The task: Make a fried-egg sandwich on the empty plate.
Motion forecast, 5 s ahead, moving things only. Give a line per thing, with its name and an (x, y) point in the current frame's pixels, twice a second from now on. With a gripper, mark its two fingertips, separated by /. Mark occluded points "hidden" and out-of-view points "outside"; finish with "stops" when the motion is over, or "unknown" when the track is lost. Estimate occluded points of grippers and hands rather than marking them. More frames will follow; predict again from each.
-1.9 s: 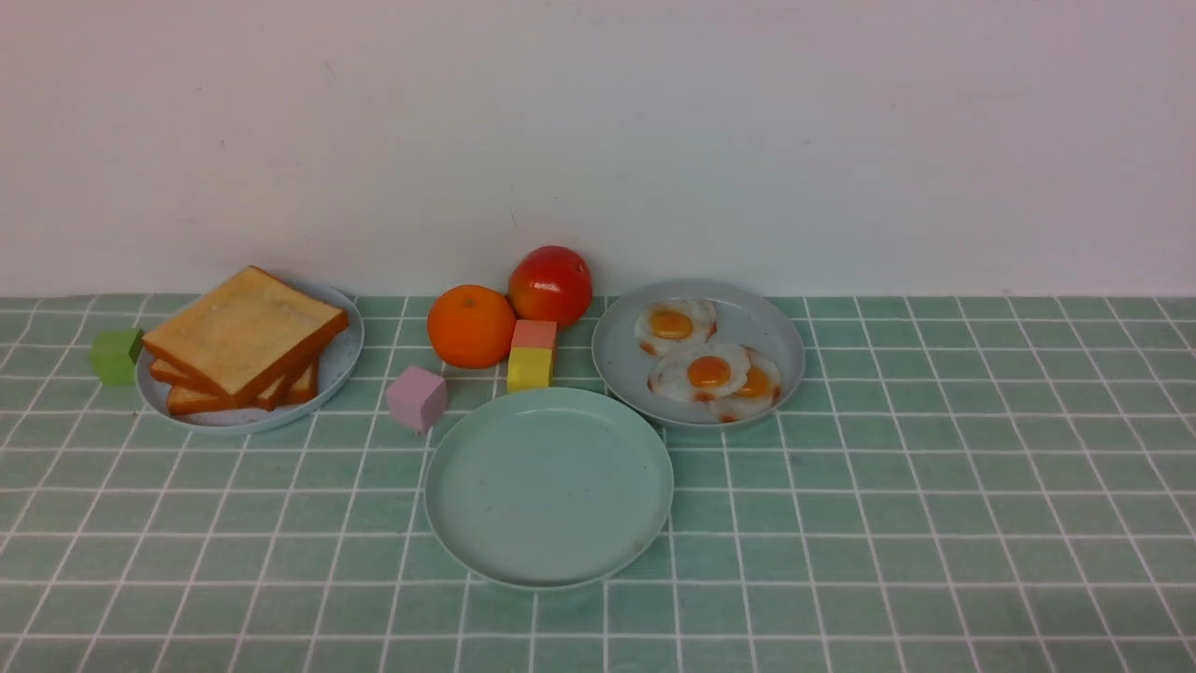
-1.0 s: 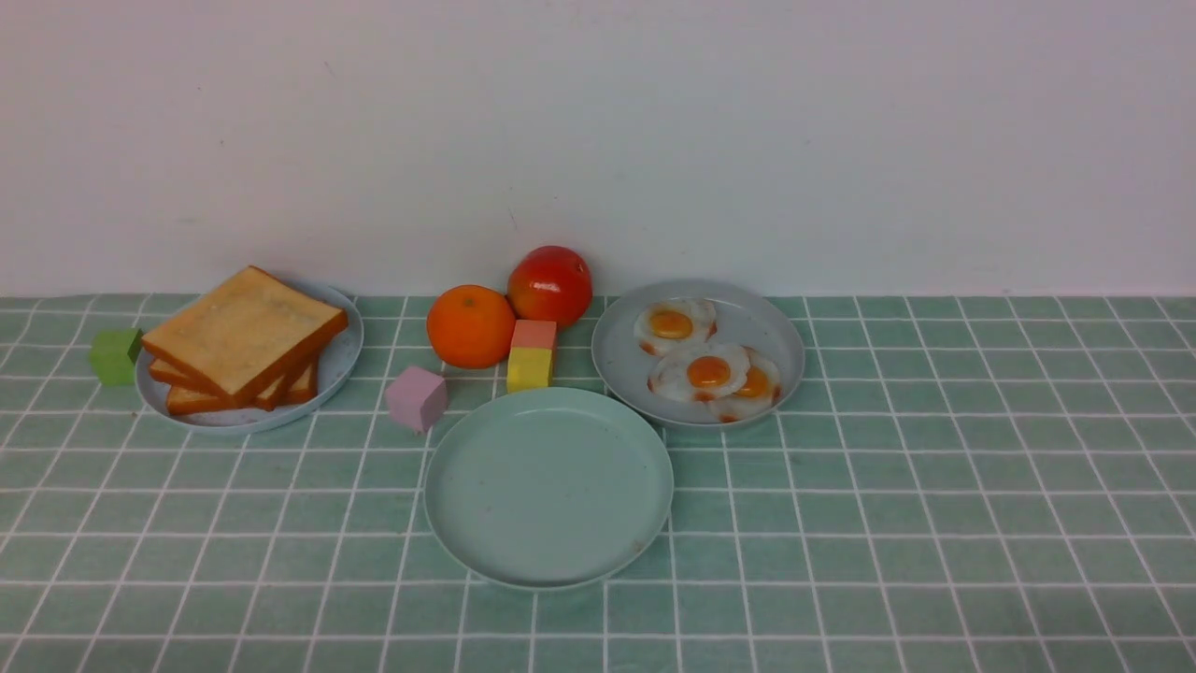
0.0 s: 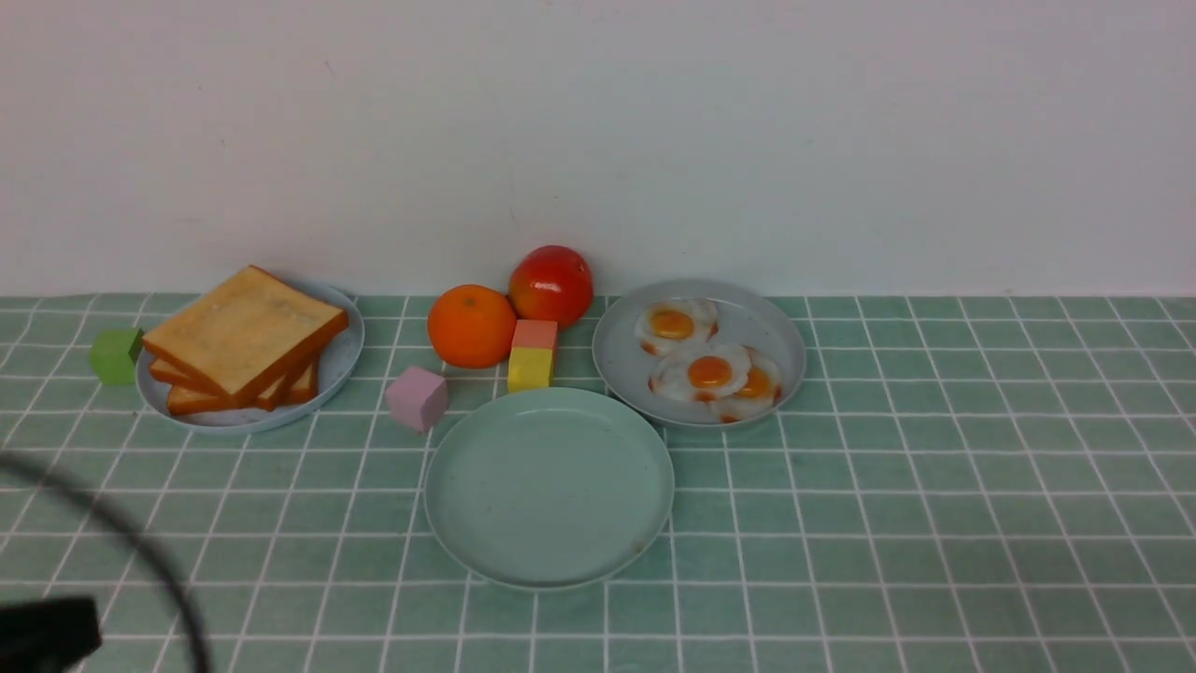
toast slice: (245, 331) (245, 331) (245, 331) (245, 331) (245, 330) (284, 305) (409, 369) (552, 485) stops
robot's left gripper: (68, 631)/(76, 629) (236, 368)/(243, 369) (241, 338)/(269, 346) (231, 336)/(274, 355) (240, 357)/(280, 377) (257, 340)/(263, 343) (540, 474)/(546, 480) (562, 509)/(571, 522) (550, 410)/(594, 439) (341, 417)/(341, 417) (220, 502)/(220, 502)
robot's right gripper: outside outside outside outside outside outside outside (1194, 508)/outside (1064, 412)/(1104, 407) (883, 319)/(902, 320) (740, 341)/(775, 343)

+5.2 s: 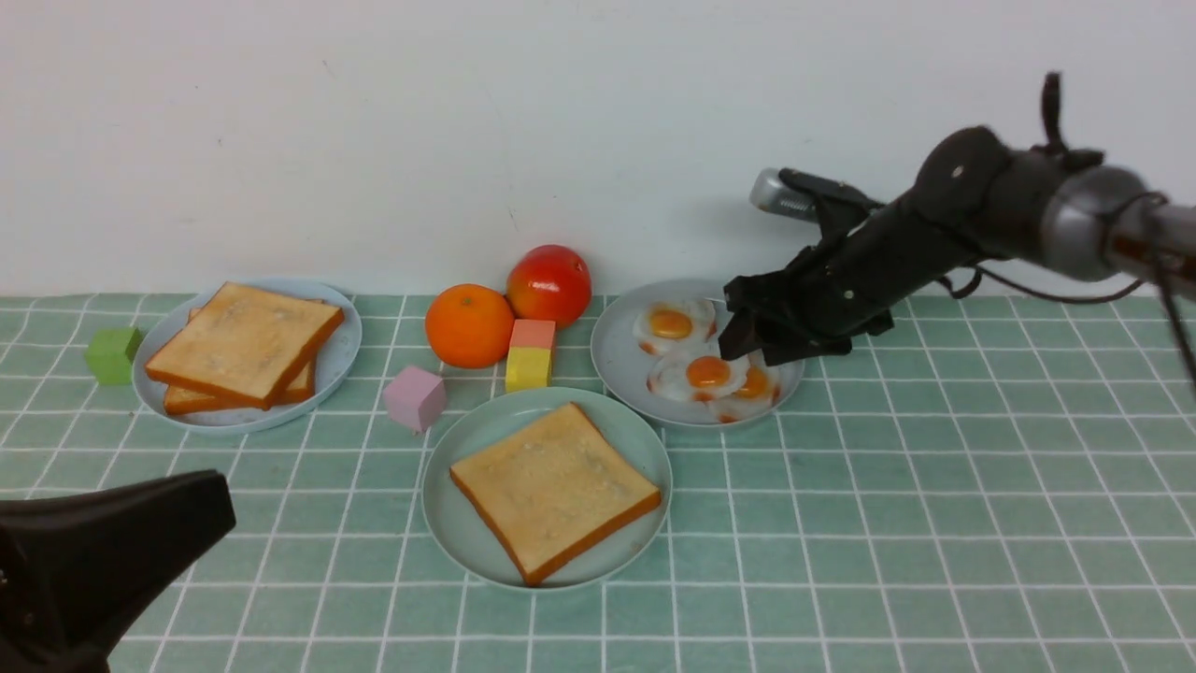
fried egg: (701, 372) (703, 372) (697, 374) (706, 325) (626, 396) (552, 465) (557, 482) stops
robot's left gripper: (219, 498)/(219, 498) (218, 500)/(218, 500) (218, 500)/(218, 500) (194, 524)/(194, 524) (169, 517)/(169, 517) (167, 516)/(169, 517) (167, 516)/(170, 517) (330, 541)/(332, 541) (252, 352)/(252, 352) (255, 326)/(294, 336) (269, 351)/(308, 362)
robot's right gripper: (723, 348)/(764, 352) (709, 341)/(747, 352) (719, 344)/(736, 349) (729, 273)/(737, 275) (648, 320)/(656, 322) (567, 401)/(575, 404) (584, 412)/(620, 428) (865, 274)/(868, 273) (1012, 320)/(1016, 319) (1015, 349)/(1023, 347) (992, 358)/(1001, 356)

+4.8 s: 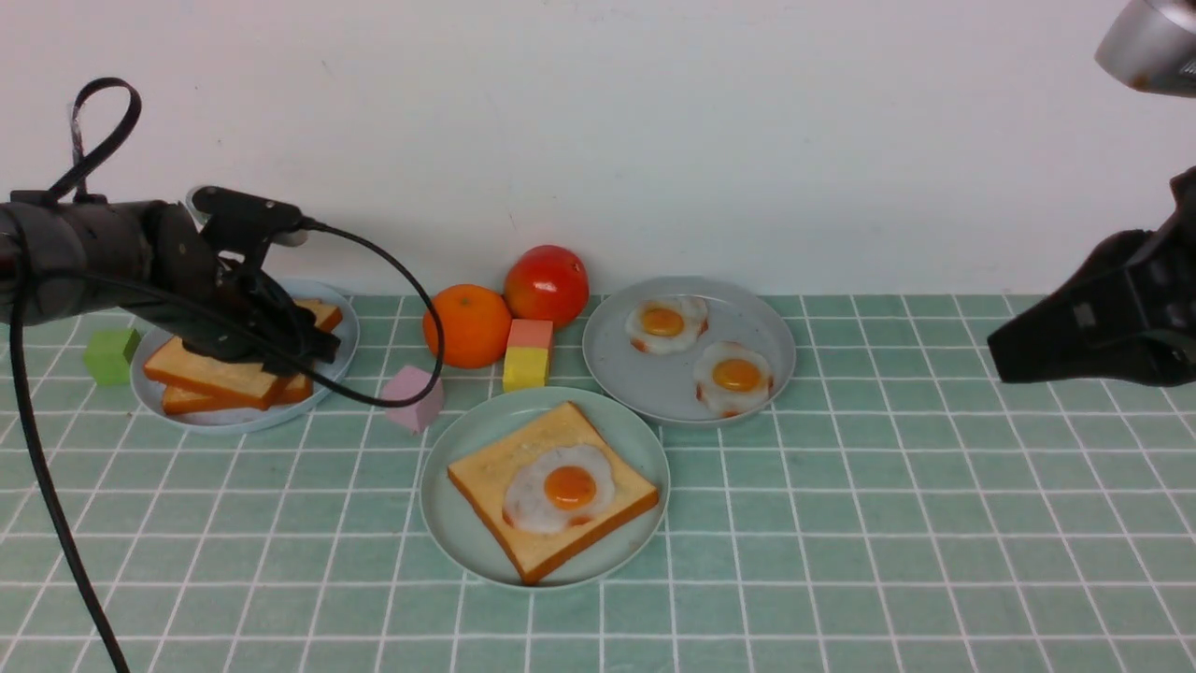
toast slice: (245, 344) (239, 342) (359, 355) (532, 469) (546, 476) stops
robot's left gripper: (264, 346)/(310, 359) (280, 347)/(284, 348) (395, 343)/(399, 346) (559, 492)/(561, 496) (576, 499)/(580, 508) (561, 472)/(600, 527) (388, 396)/(388, 396) (201, 588)/(201, 588) (223, 631)/(223, 631) stops
robot's right gripper: (999, 356)/(1007, 355) (1001, 372)/(1011, 369) (1043, 359)/(1056, 355) (1096, 380)/(1110, 373) (1191, 400)/outside outside outside outside outside outside outside

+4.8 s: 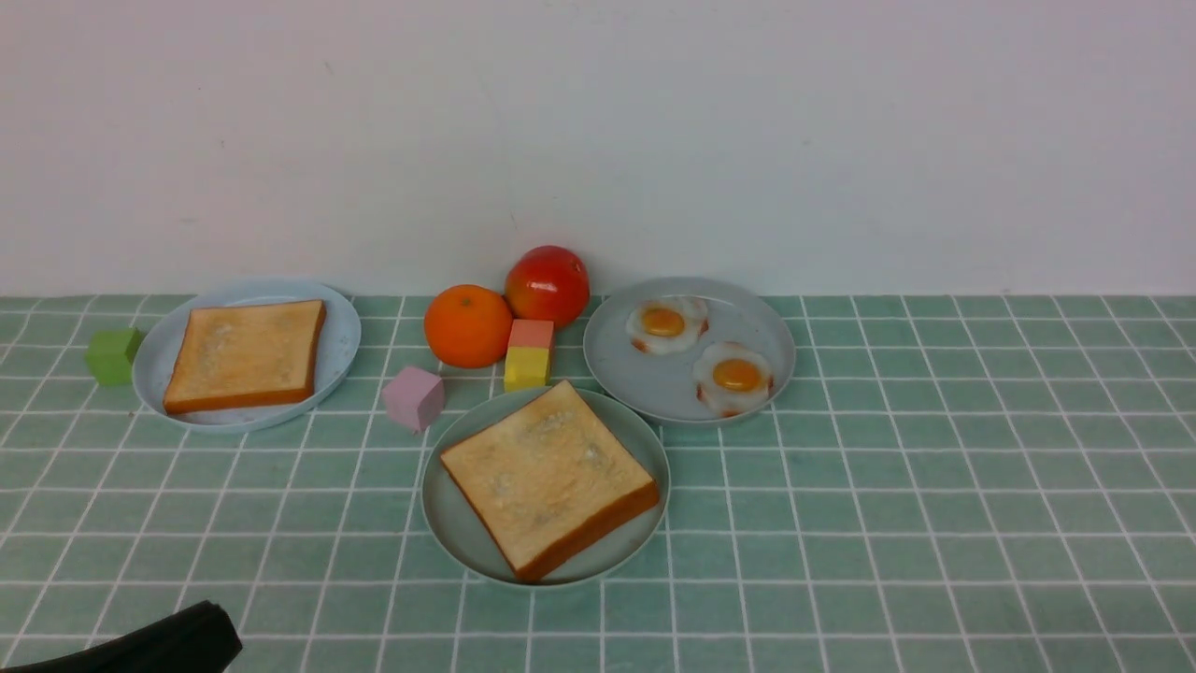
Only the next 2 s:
robot's left gripper: (224, 633)/(224, 633) (224, 633)/(224, 633) (223, 632)/(225, 634) (37, 623)/(37, 623) outside

